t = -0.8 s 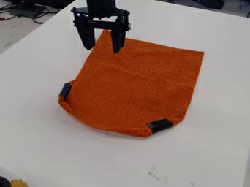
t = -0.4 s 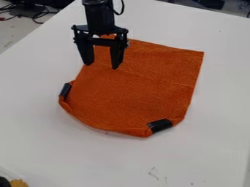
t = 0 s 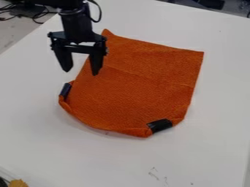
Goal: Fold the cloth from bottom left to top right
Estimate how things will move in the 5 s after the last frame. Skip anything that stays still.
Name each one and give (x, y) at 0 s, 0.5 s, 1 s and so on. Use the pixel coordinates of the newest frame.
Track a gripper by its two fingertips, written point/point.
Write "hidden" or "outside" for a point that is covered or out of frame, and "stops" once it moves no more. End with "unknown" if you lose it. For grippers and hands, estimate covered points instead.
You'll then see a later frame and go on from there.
orange cloth: (134, 85) (134, 85) (134, 85) (133, 84) (131, 84) (126, 83) (121, 83) (119, 80) (118, 77) (122, 76) (124, 76)
black robot gripper: (67, 72)/(95, 75) (48, 76)/(76, 79) (41, 88)/(67, 88) (43, 90)/(67, 89) (49, 91)/(65, 91) (56, 89)/(59, 89) (64, 77)/(68, 77) (99, 61)/(102, 61) (133, 45)/(136, 45) (145, 59)/(148, 58) (152, 67)/(155, 67)

